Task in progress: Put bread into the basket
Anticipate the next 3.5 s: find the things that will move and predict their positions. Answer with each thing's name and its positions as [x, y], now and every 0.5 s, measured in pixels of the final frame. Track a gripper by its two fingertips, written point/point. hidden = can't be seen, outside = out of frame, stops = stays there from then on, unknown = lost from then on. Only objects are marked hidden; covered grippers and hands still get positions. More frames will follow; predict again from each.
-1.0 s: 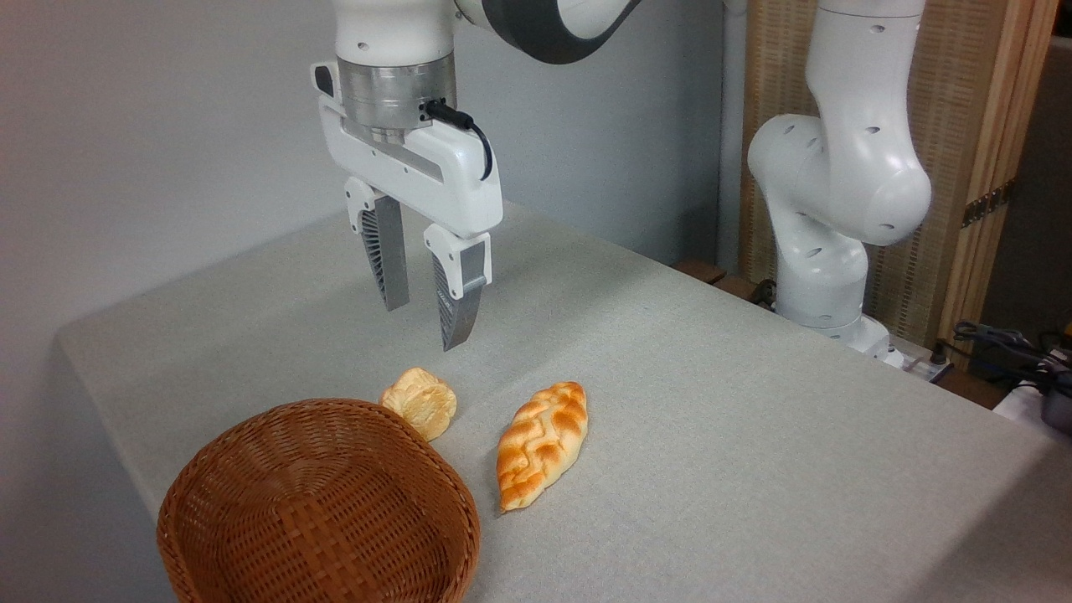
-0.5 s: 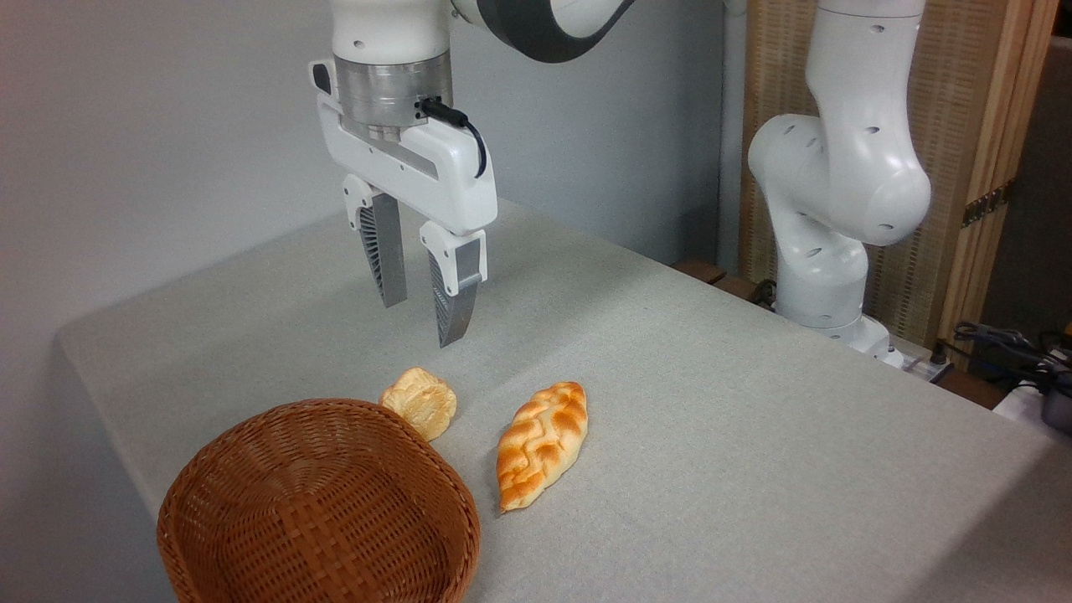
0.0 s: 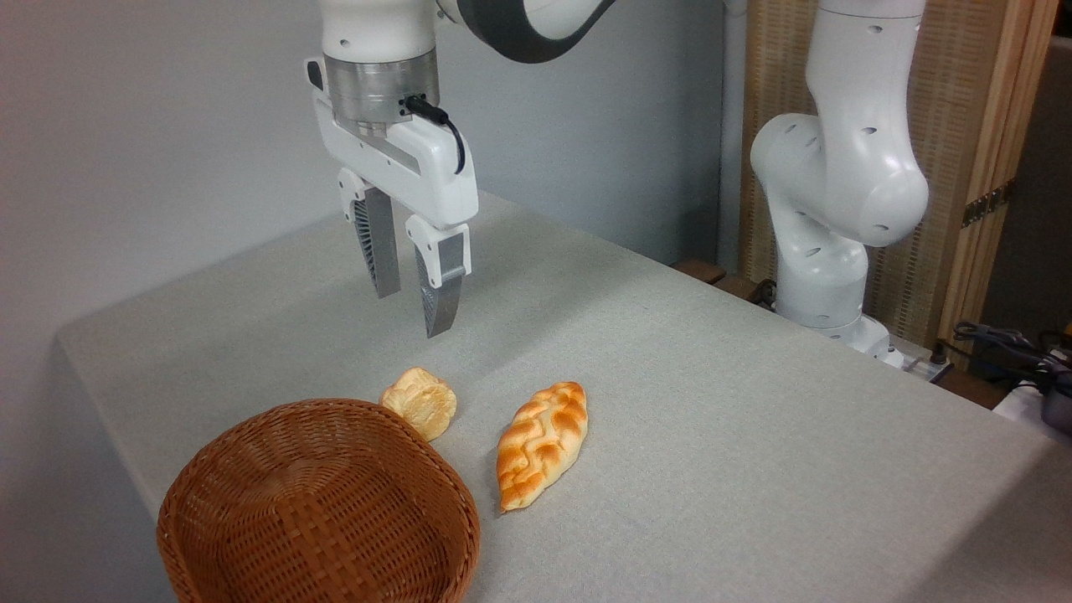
small round bread roll: [419, 405] [419, 405] [419, 405] [420, 403] [428, 390] [396, 362] [327, 382] [327, 514]
robot gripper: [389, 295]/[439, 333] [382, 323]/[425, 363] [396, 367]/[441, 408] [393, 386]/[435, 423] [409, 372]/[443, 403] [384, 342]/[411, 373] [315, 341]/[342, 378] [300, 405]/[330, 435]

